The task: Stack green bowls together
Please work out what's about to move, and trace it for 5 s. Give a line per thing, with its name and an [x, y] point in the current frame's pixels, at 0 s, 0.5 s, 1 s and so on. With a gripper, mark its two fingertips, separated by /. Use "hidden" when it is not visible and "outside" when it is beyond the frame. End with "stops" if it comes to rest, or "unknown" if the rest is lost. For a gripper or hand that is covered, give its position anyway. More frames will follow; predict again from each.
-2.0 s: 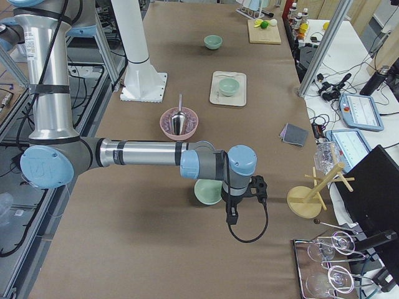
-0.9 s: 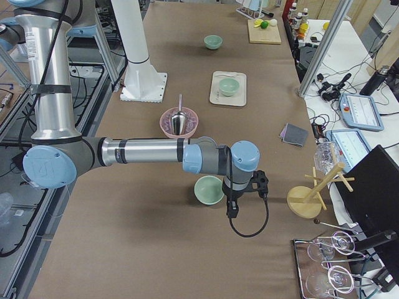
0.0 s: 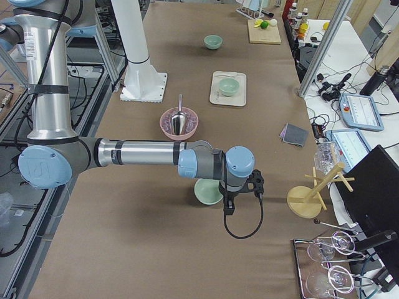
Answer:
green bowl: [209, 191] [209, 191] [209, 191] [209, 191] [209, 191] [209, 191] hidden hidden hidden [228, 86] [228, 85]
right gripper: [229, 214]/[229, 209] [224, 218]/[224, 210] [220, 220]/[220, 211] [220, 217]/[220, 206] [217, 213]/[218, 203] [219, 202]/[220, 193] [229, 181]/[230, 174] [237, 159]/[237, 153] [235, 126]/[235, 121] [233, 97]/[232, 94] [232, 94]/[231, 91]

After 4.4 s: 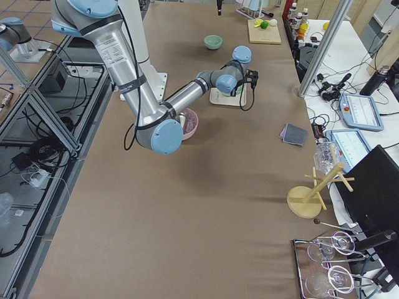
green bowl: [213, 42] [213, 42] [213, 42] [213, 42] [213, 42] [213, 42] [218, 45] [223, 51] [225, 62] [227, 73] [229, 77]
right gripper: [233, 97]/[233, 94] [232, 94]/[231, 91] [231, 91]/[230, 88] [230, 89]/[230, 86] [231, 90]/[231, 86] [232, 91]/[232, 86] [234, 105]/[234, 99] [236, 121]/[236, 115] [238, 138]/[238, 132] [239, 155]/[239, 148] [240, 157]/[240, 151]
left gripper: [219, 16]/[219, 13] [219, 18]/[219, 16] [219, 21]/[219, 18] [218, 24]/[218, 22] [215, 31]/[215, 29] [212, 38]/[212, 36] [217, 41]/[217, 39] [221, 47]/[221, 46] [223, 58]/[222, 56] [224, 68]/[224, 66] [226, 72]/[226, 70]

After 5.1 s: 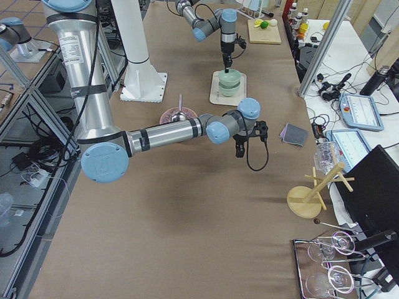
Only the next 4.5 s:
right gripper: [240, 157]/[240, 151] [240, 166]/[240, 161] [241, 175]/[241, 170] [241, 187]/[241, 181] [242, 211]/[241, 205] [244, 212]/[242, 207] [245, 212]/[243, 208] stops
left gripper: [227, 73]/[226, 70] [227, 57]/[227, 54] [227, 41]/[227, 39] [227, 25]/[226, 23] [223, 9]/[222, 7] outside outside outside outside outside

